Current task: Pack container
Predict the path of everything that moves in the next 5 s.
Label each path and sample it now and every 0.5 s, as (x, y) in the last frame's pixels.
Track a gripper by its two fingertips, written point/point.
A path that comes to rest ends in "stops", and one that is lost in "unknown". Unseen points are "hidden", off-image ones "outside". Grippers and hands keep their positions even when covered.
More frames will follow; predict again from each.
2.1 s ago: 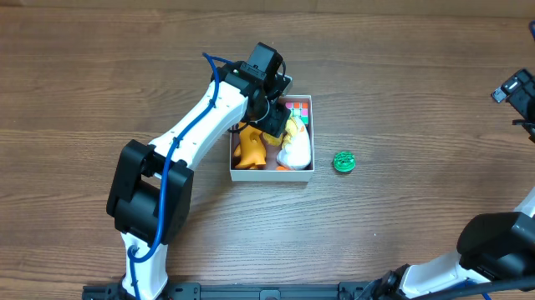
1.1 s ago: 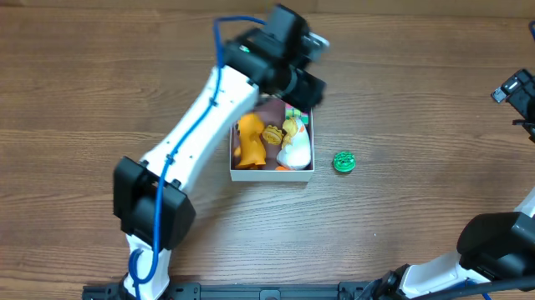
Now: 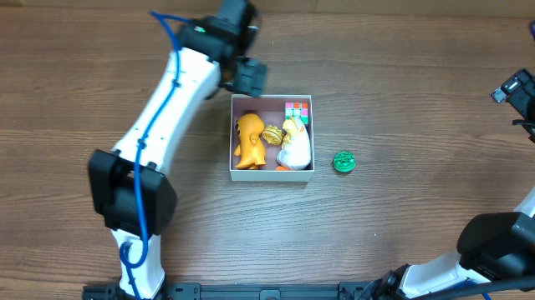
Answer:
robot's left gripper: (212, 78)/(253, 86) (141, 88)/(184, 82) (141, 79)/(184, 73) (141, 80)/(184, 73) stops
robot's right gripper: (496, 101)/(531, 135) (499, 71)/(530, 106) (399, 122)/(430, 145) (366, 142)/(401, 162) (360, 139)/(396, 157) (344, 145)/(380, 164) (340, 153)/(367, 181) (341, 150)/(363, 182) (343, 143)/(364, 175) (338, 149)/(362, 179) (342, 149)/(366, 178)

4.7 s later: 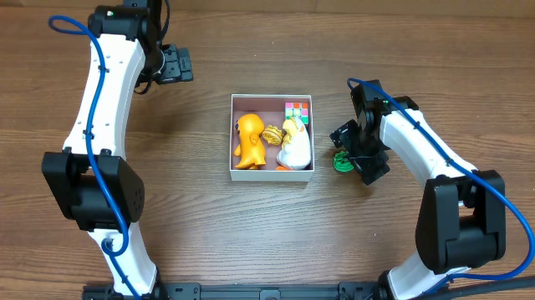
robot's right gripper: (340, 149)/(364, 178) (342, 149)/(367, 178) (335, 150)/(363, 176) (336, 158)/(365, 182) (334, 159)/(365, 180) (334, 158)/(367, 177) (336, 158)/(369, 176) (333, 158)/(368, 172) (332, 162)/(368, 174) (331, 163)/(368, 172) (326, 161)/(362, 167)

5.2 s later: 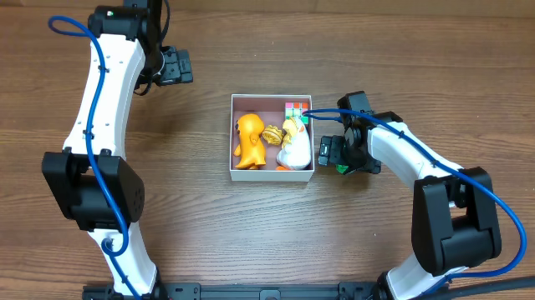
green round ridged toy: (344, 162) (344, 162) (344, 162) (344, 162) (345, 158) (348, 145) hidden hidden hidden (274, 120) (273, 119)
robot's right gripper: (325, 161)/(362, 166) (326, 161)/(362, 165) (327, 163)/(364, 167) (333, 163)/(358, 166) (336, 161)/(356, 163) (341, 145)/(361, 147) (328, 103)/(349, 104) (284, 100)/(305, 100) (264, 111)/(284, 110) (260, 115)/(282, 114) (257, 114)/(282, 112)

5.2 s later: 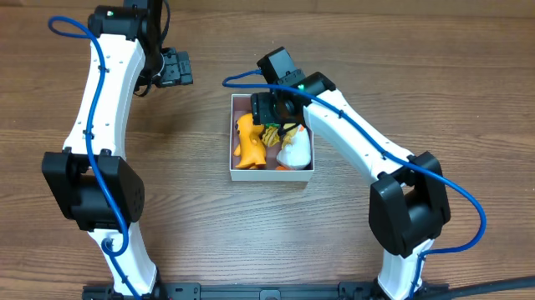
robot's right gripper: (257, 114)/(286, 112) (284, 51)/(331, 53) (371, 52)/(422, 66) (443, 117)/(494, 150) (437, 151)/(480, 186) (428, 165)/(474, 197) (448, 157)/(496, 185) (468, 157)/(523, 179) (418, 146)/(468, 154) (396, 160)/(442, 161) (393, 160)/(438, 161)

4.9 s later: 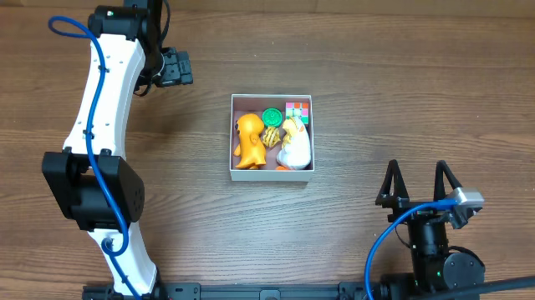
robot's right gripper: (393, 161)/(438, 162) (391, 160)/(435, 161) (382, 159)/(424, 159) (376, 161)/(417, 162) (372, 164)/(412, 166) stops

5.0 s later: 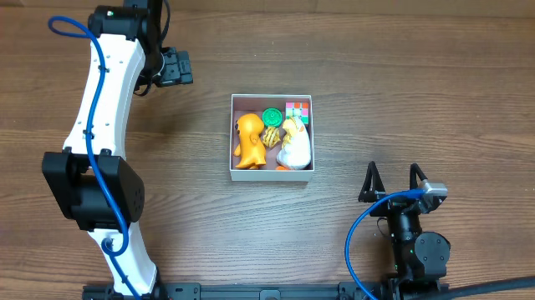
robot's left gripper: (141, 88)/(183, 81) (144, 54)/(186, 44) (182, 13)/(226, 16) outside (110, 67)/(162, 64) (102, 122)/(153, 117) (96, 136)/(147, 130) (98, 149)/(147, 141) (95, 152)/(144, 145) (92, 155)/(141, 149) (97, 160)/(143, 151)

